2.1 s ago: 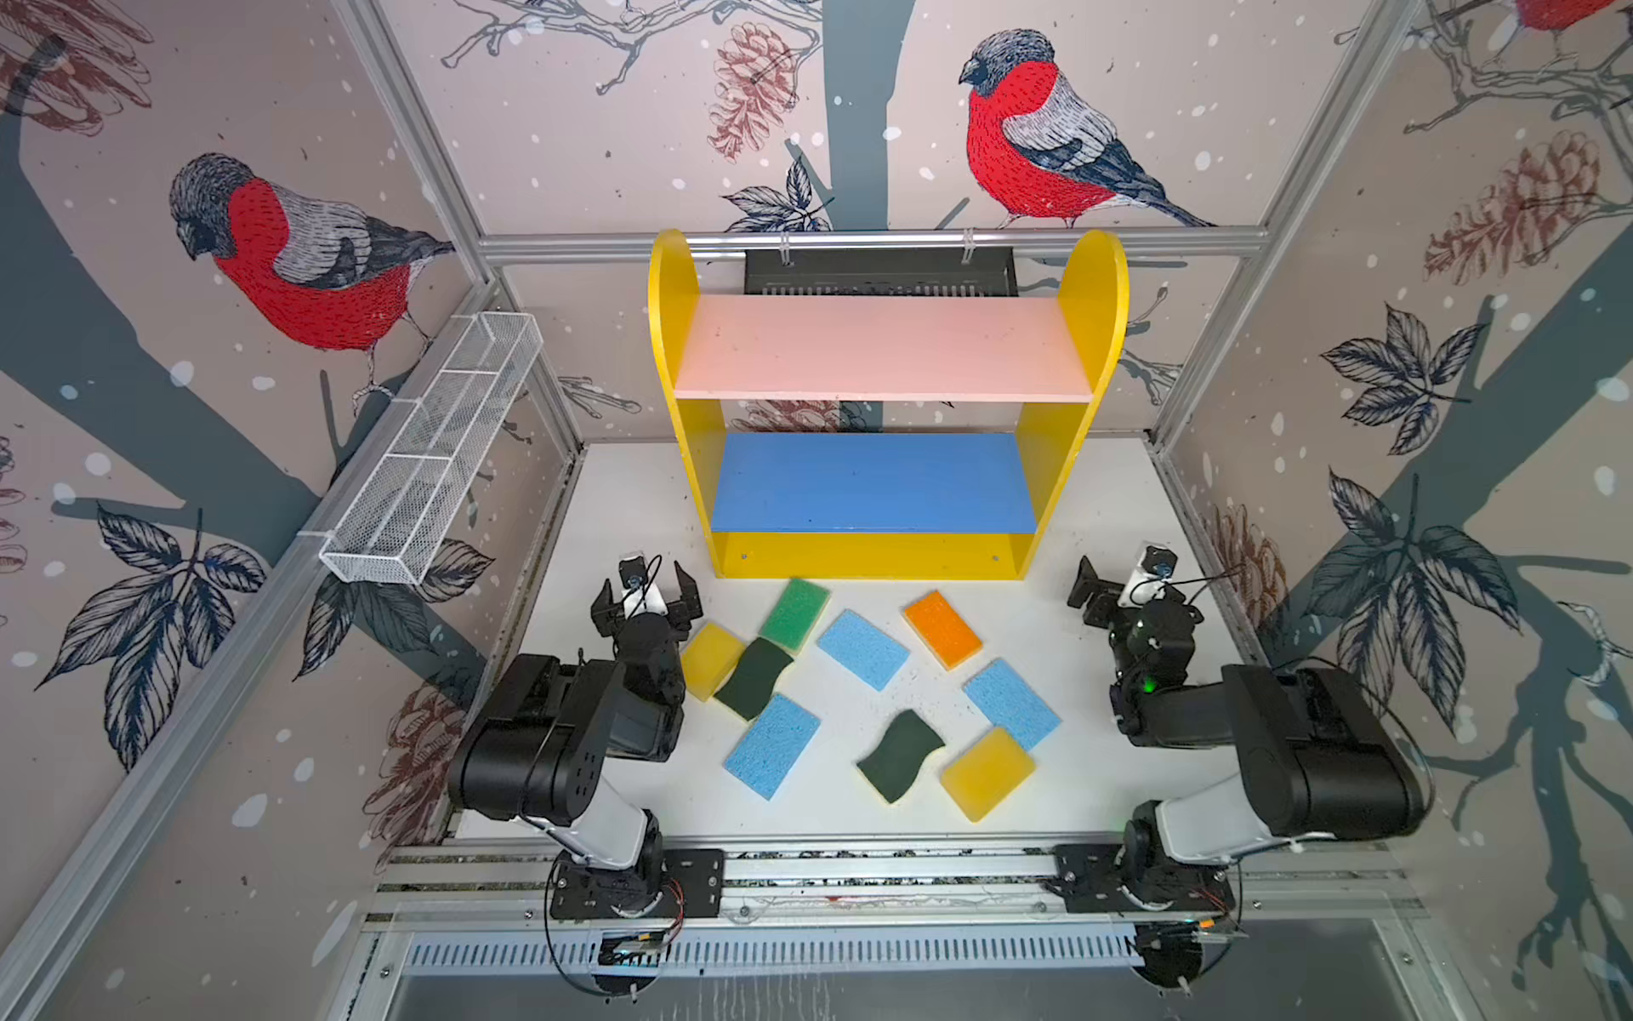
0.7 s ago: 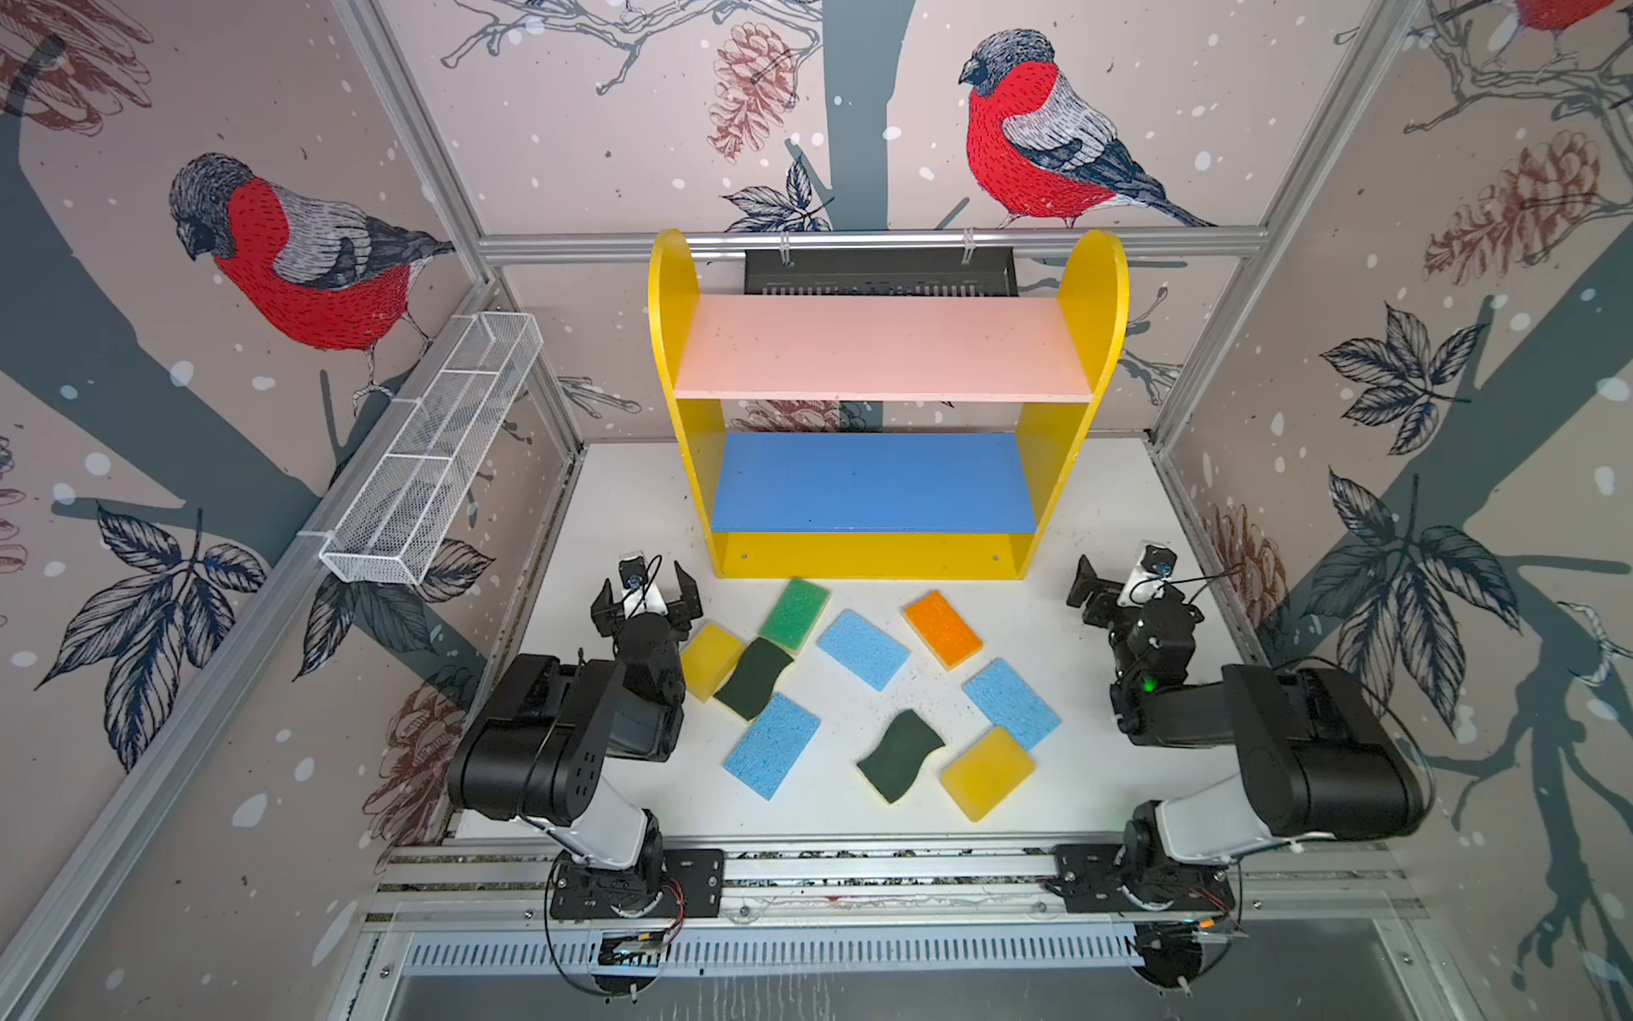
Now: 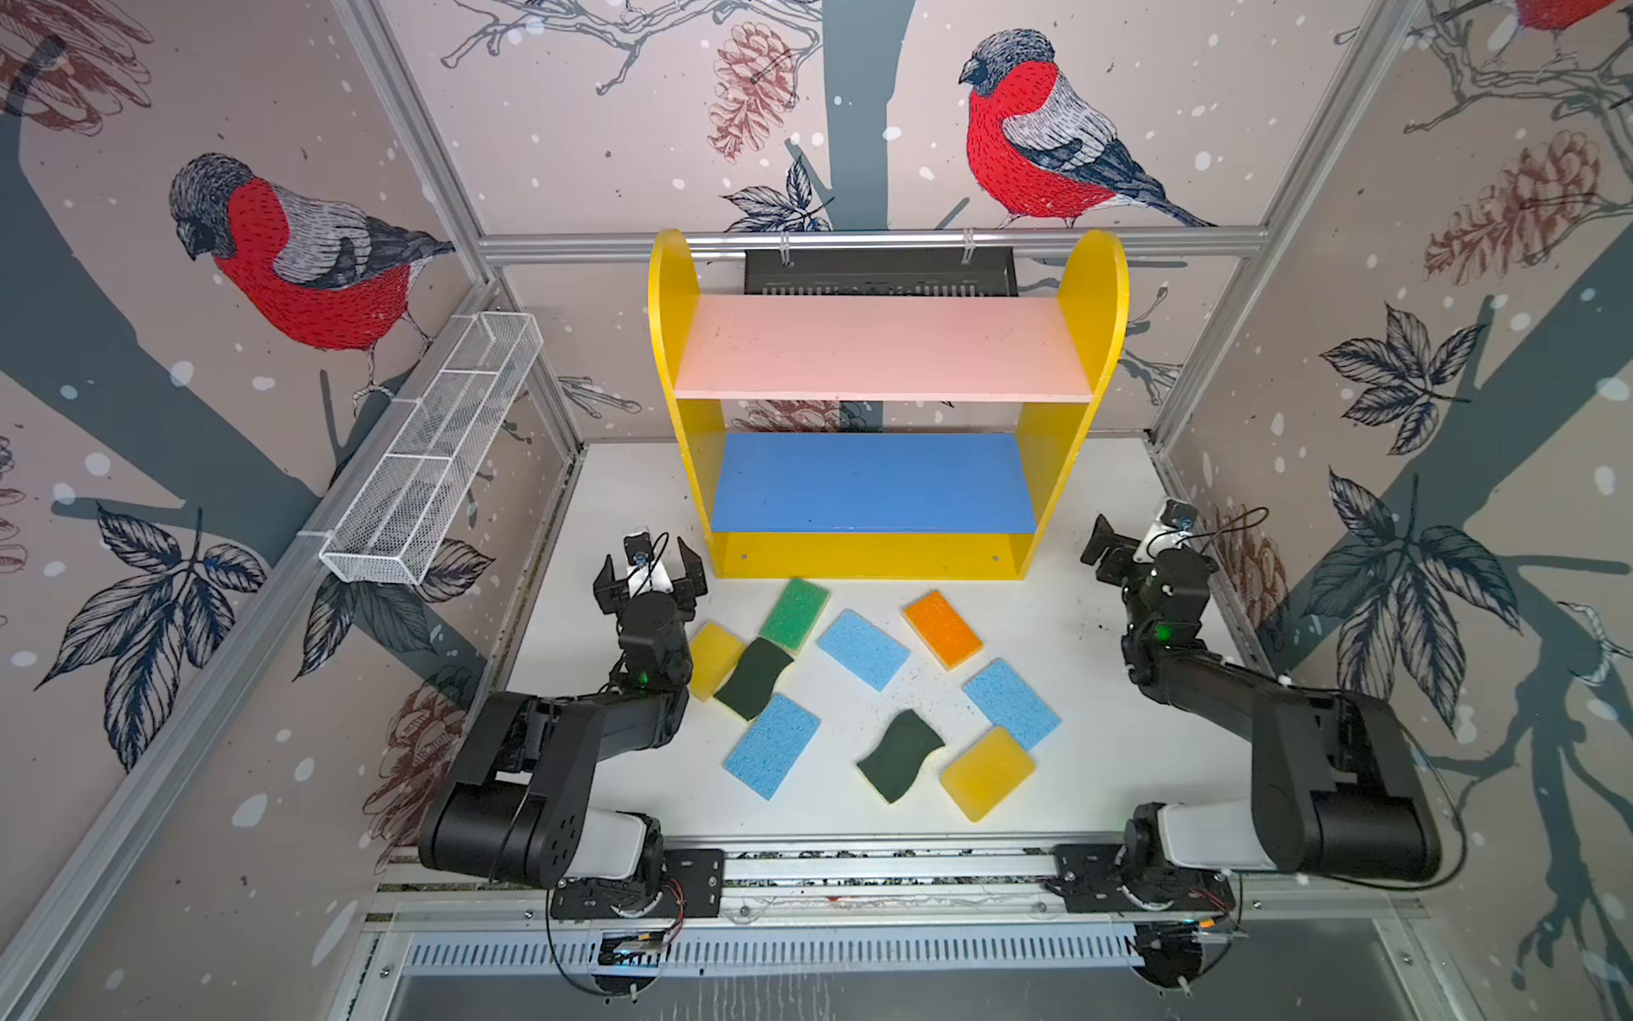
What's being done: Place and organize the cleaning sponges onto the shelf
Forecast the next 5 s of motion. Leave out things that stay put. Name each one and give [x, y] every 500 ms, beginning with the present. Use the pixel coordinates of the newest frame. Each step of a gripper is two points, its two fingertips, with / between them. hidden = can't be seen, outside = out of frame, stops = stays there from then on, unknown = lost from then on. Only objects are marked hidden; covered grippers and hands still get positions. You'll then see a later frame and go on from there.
light blue sponge: [1011, 702] [1011, 702] [1011, 702] [1011, 702] [1011, 702] [1011, 702] [1025, 695] [1054, 679] [1054, 679] [1054, 679] hidden
robot's left gripper: [613, 556]/[678, 540] [611, 553]/[675, 528] [631, 579]/[689, 547] [646, 594]/[700, 566] [675, 590]/[722, 572] [682, 592]/[725, 577] stops
robot's right gripper: [1098, 518]/[1163, 535] [1091, 521]/[1156, 546] [1020, 573]/[1086, 588] [981, 642]/[1047, 648] [995, 682]/[1037, 687] [994, 696]/[1021, 699] [1017, 677]/[1042, 685] [1054, 651]/[1076, 664] [1050, 638]/[1072, 652] [1029, 666]/[1053, 676] [1011, 693]/[1028, 697]

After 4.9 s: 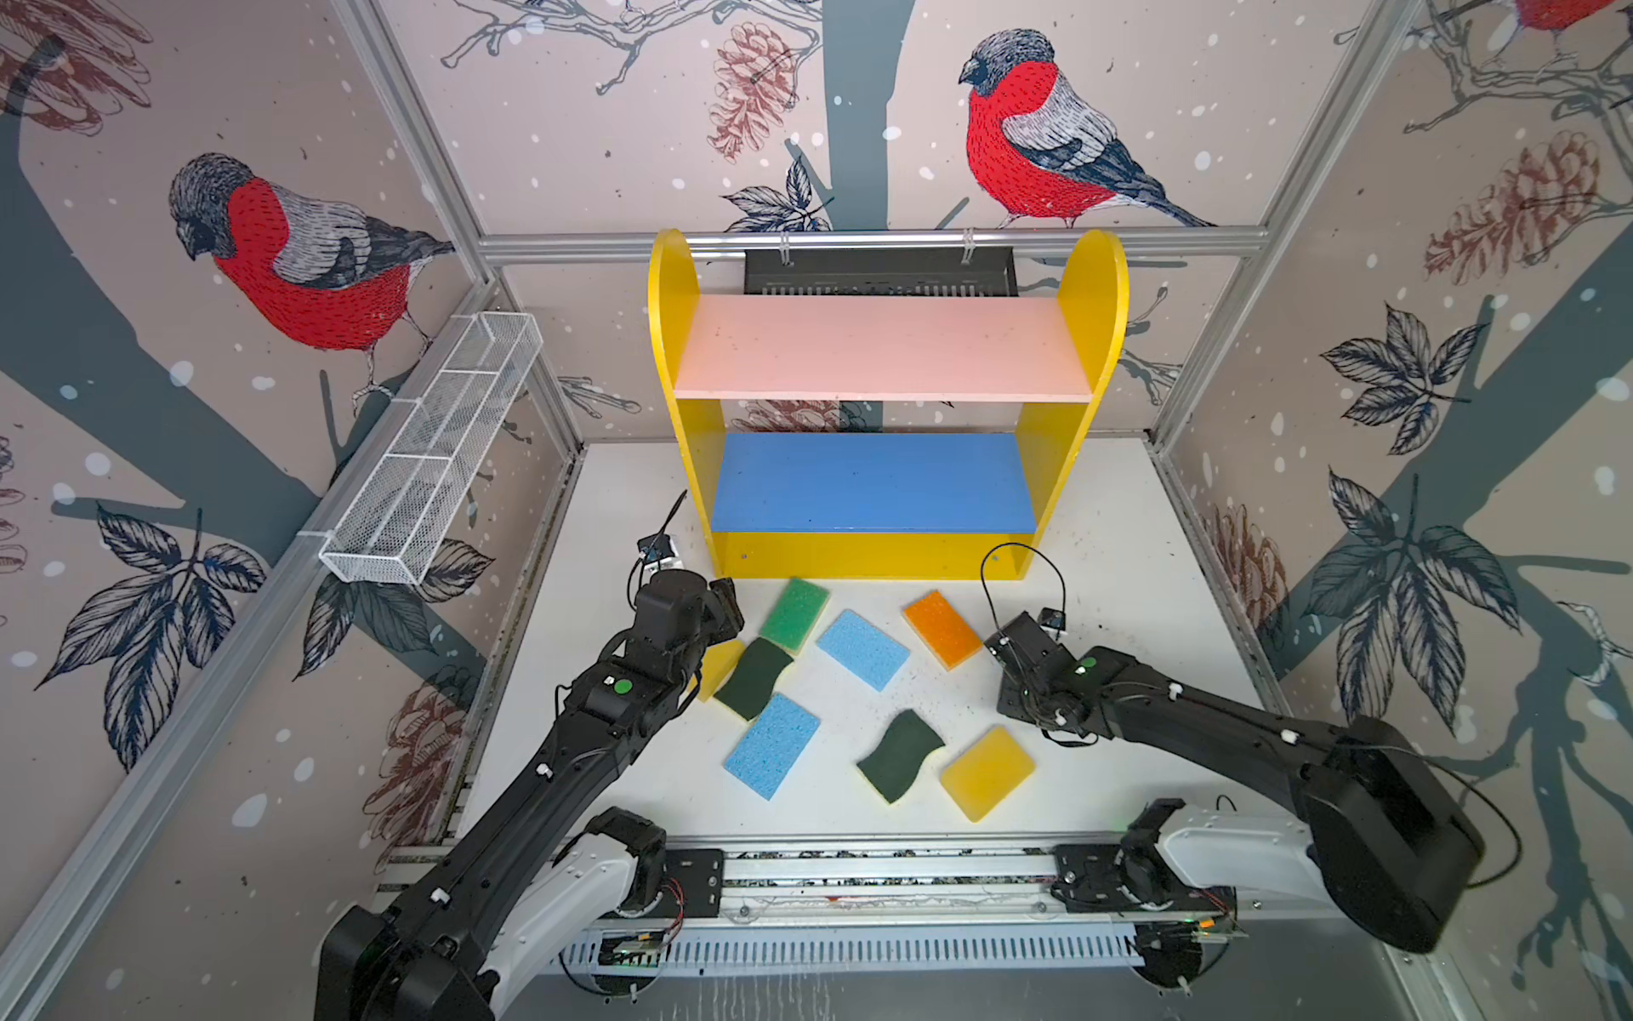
robot's right gripper: [1015, 694]/[1033, 699] [1013, 680]/[1029, 684] [1028, 644]/[1043, 650] [1029, 607]/[1067, 621] [1038, 643]/[1104, 672] [1047, 673]/[1114, 705] [1048, 674]/[1113, 707] [1042, 673]/[1101, 702] stops

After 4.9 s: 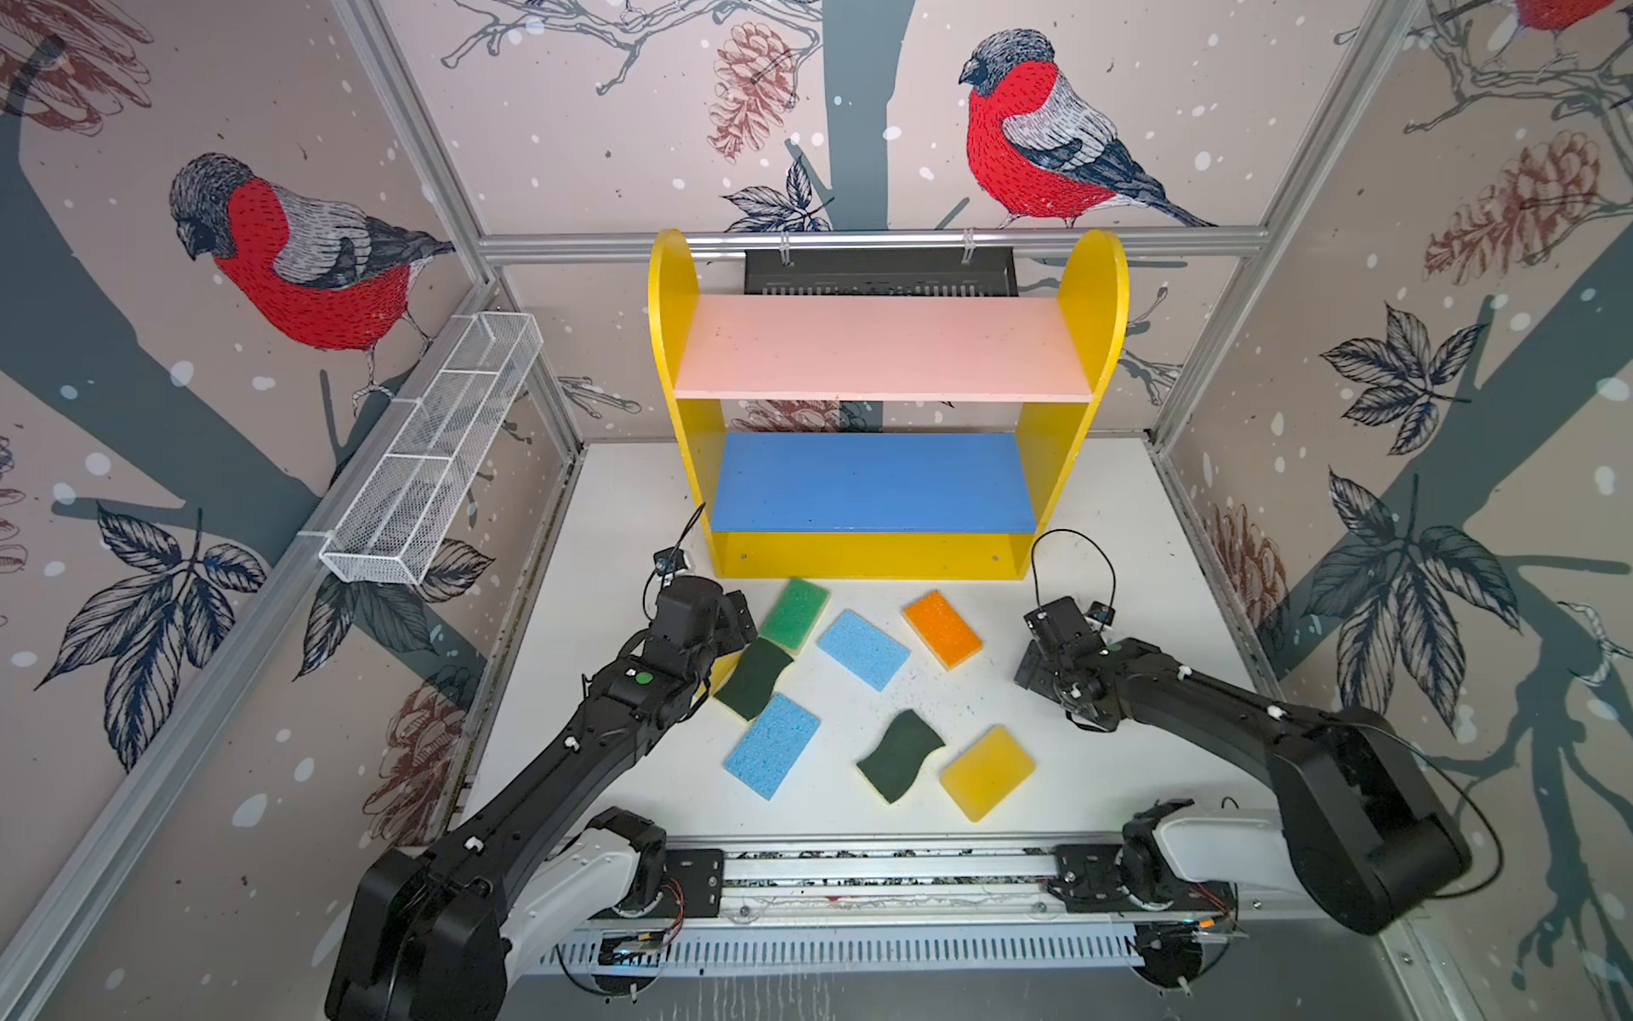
light blue sponge: hidden hidden hidden hidden [1044, 656] [1016, 586] [988, 517] [986, 435] [1012, 353] [1016, 314] [1015, 318]
robot's left gripper: [693, 616]/[743, 600] [694, 617]/[744, 602] [694, 615]/[743, 599] [692, 610]/[743, 594] [690, 607]/[741, 591] [685, 605]/[736, 588] [684, 592]/[735, 575] [681, 574]/[733, 558] [675, 557]/[730, 542] stops
robot's right gripper: [1034, 671]/[1096, 700] [1047, 669]/[1101, 697] [1055, 671]/[1097, 693] [1049, 674]/[1086, 692] [1023, 657]/[1061, 671] [992, 614]/[1033, 625] [970, 555]/[1015, 560] [968, 475]/[1021, 473] [994, 396]/[1050, 394] [997, 354]/[1050, 352] [991, 346]/[1043, 345]

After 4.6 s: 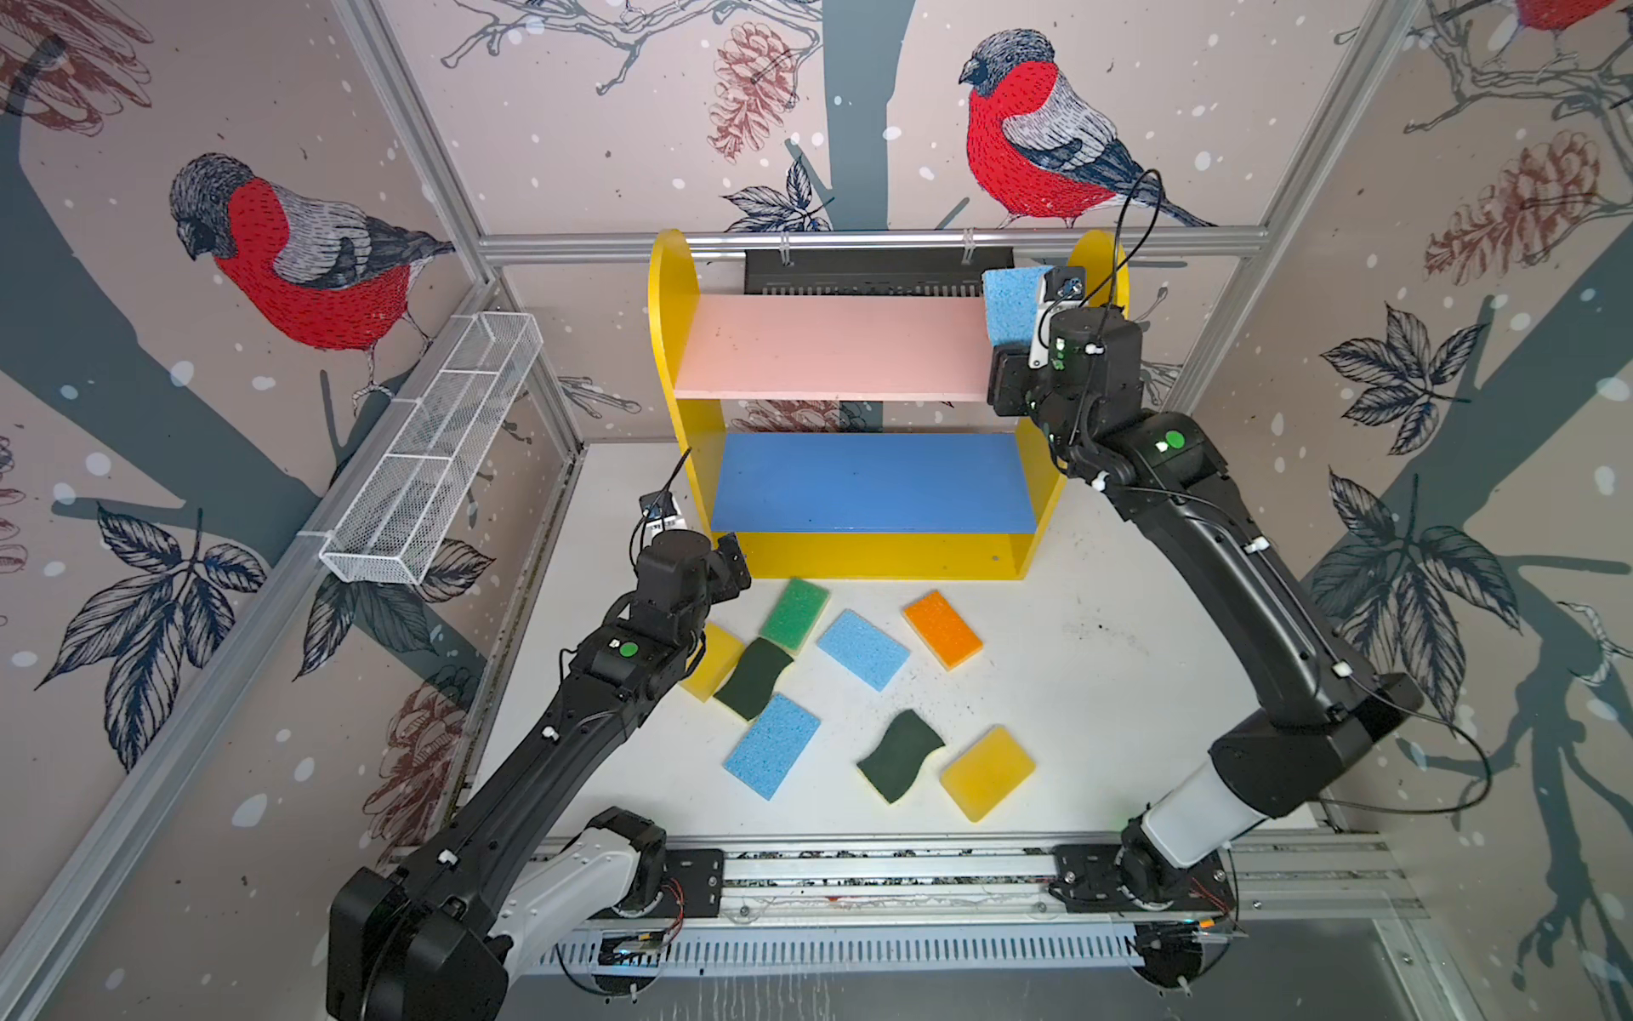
robot's left gripper: [678, 553]/[733, 538] [681, 552]/[736, 537] [683, 554]/[738, 539] [683, 554]/[738, 539] [682, 554]/[738, 538] [677, 557]/[733, 541] [674, 585]/[730, 570] [685, 601]/[739, 587] [685, 627]/[738, 612] [690, 656]/[740, 640] [710, 681]/[761, 668]
robot's right gripper: [996, 350]/[1049, 349] [990, 347]/[1042, 346] [990, 351]/[1046, 352] [994, 353]/[1060, 355] [990, 352]/[1060, 354] [992, 350]/[1068, 351] [993, 423]/[1067, 421] [985, 515]/[1051, 511] [967, 586]/[1027, 584] [947, 602]/[1004, 600] [942, 606]/[998, 603]

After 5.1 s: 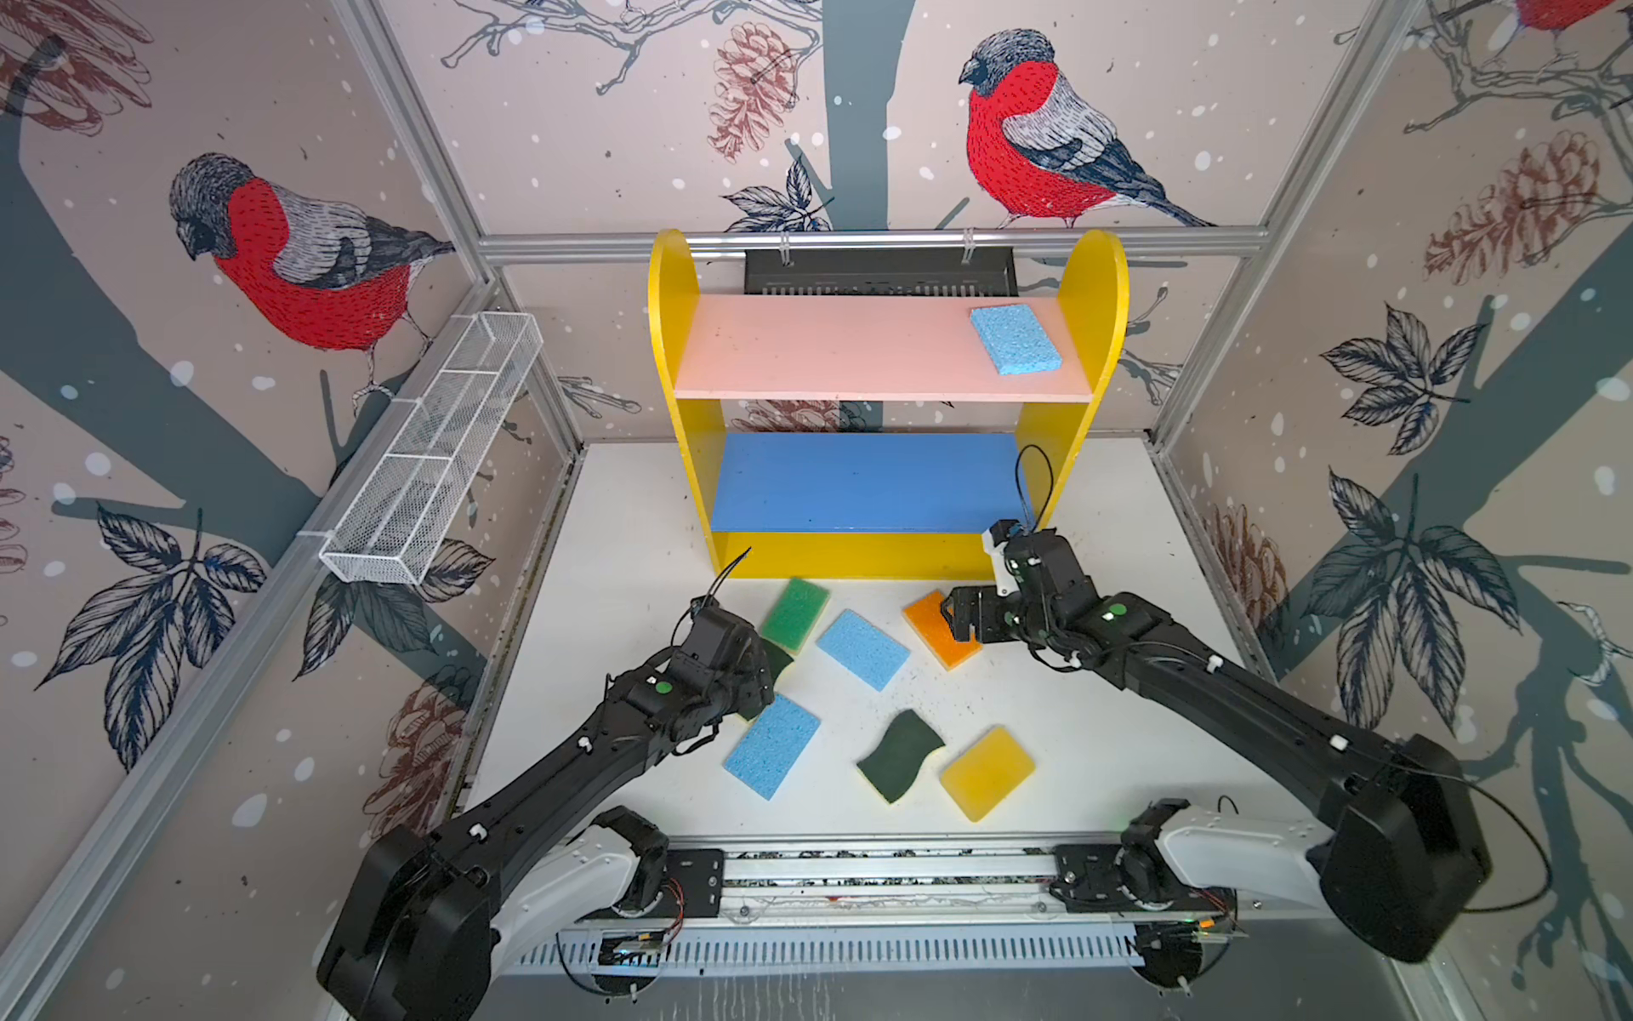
dark green wavy sponge: [898, 756] [898, 756] [898, 756] [898, 756] [898, 756] [898, 756] hidden hidden hidden hidden [903, 462]
robot's left gripper: [717, 685]/[767, 673] [738, 707]/[789, 702] [744, 727]/[798, 725] [789, 725]/[846, 739] [838, 734]/[895, 770] [857, 755]/[909, 801] [866, 760]/[910, 807] [868, 756]/[902, 788] [869, 706]/[907, 727] [862, 600]/[901, 611] [874, 504]/[915, 516]
robot's right gripper: [942, 607]/[998, 604] [943, 610]/[999, 607] [943, 612]/[1000, 608] [949, 615]/[1006, 611] [965, 621]/[1023, 619] [971, 627]/[1029, 625] [972, 627]/[1030, 627] [972, 629]/[1031, 629] [973, 624]/[1032, 623] [976, 616]/[1036, 614] [983, 611]/[1043, 609]

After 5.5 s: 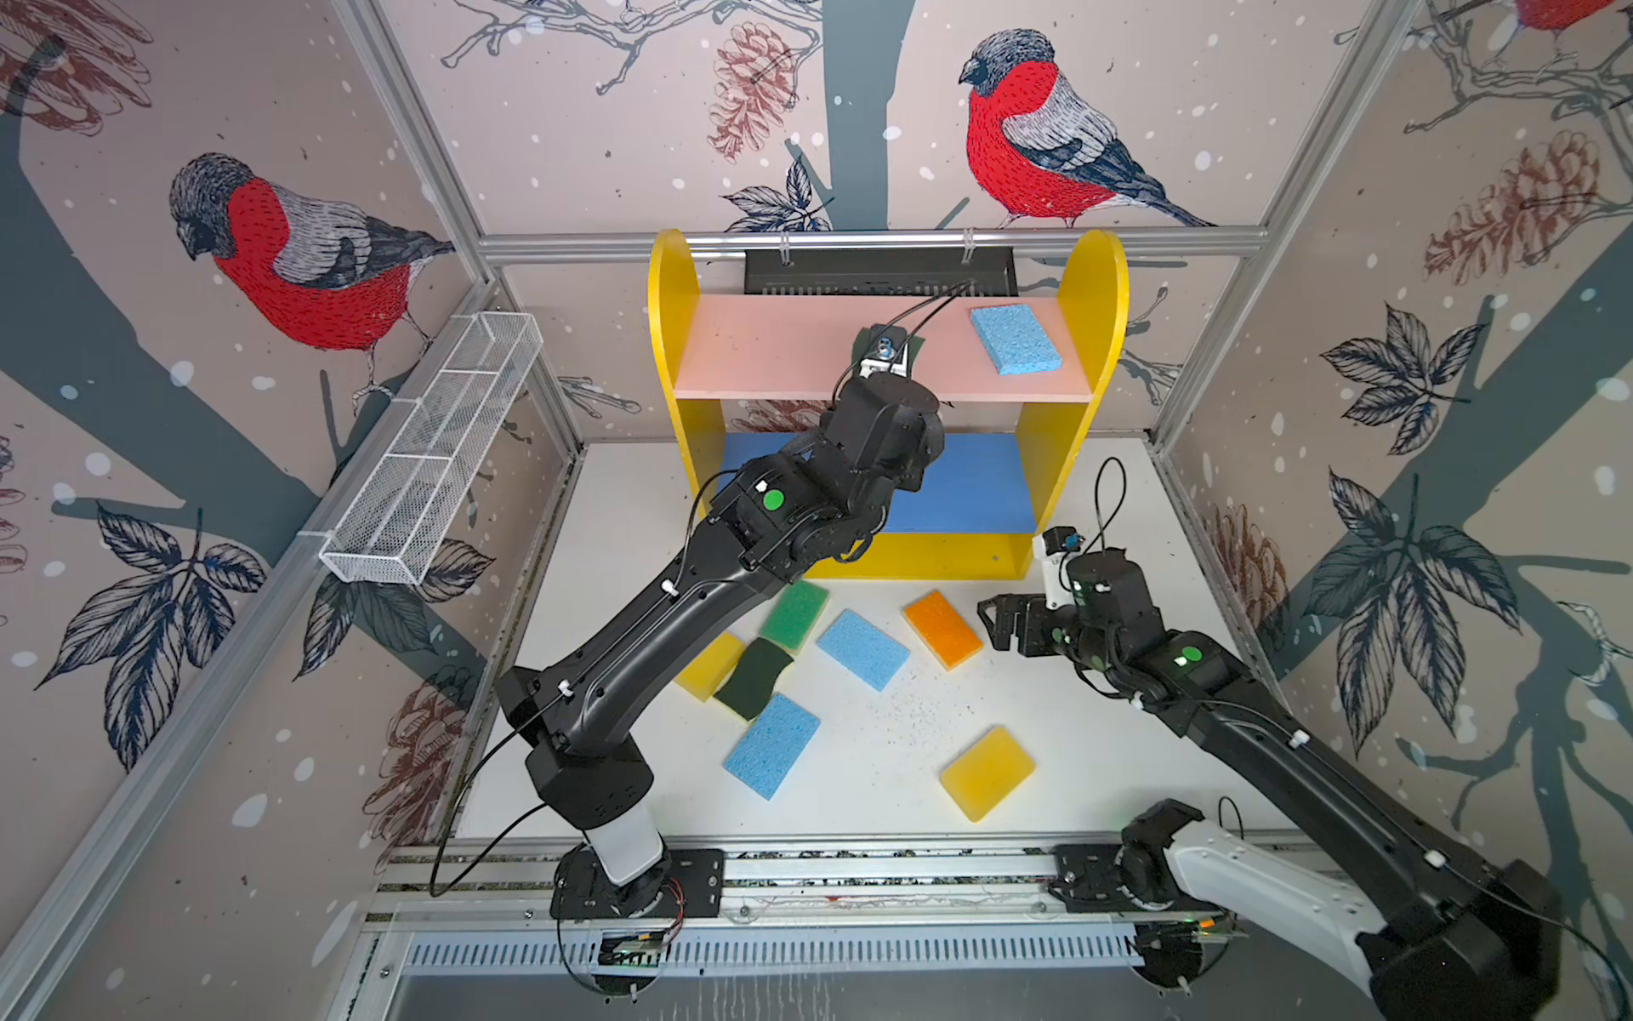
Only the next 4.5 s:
dark green wavy sponge: [883, 357] [887, 316] [893, 305] [894, 308] [896, 326] stops
robot's left gripper: [864, 409]/[907, 416] [859, 350]/[902, 353] [873, 345]/[914, 346] [874, 349]/[918, 349] [865, 348]/[922, 346] [864, 347]/[923, 343] [872, 350]/[930, 345] [872, 354]/[929, 348] [847, 367]/[906, 361] [838, 458]/[896, 460]

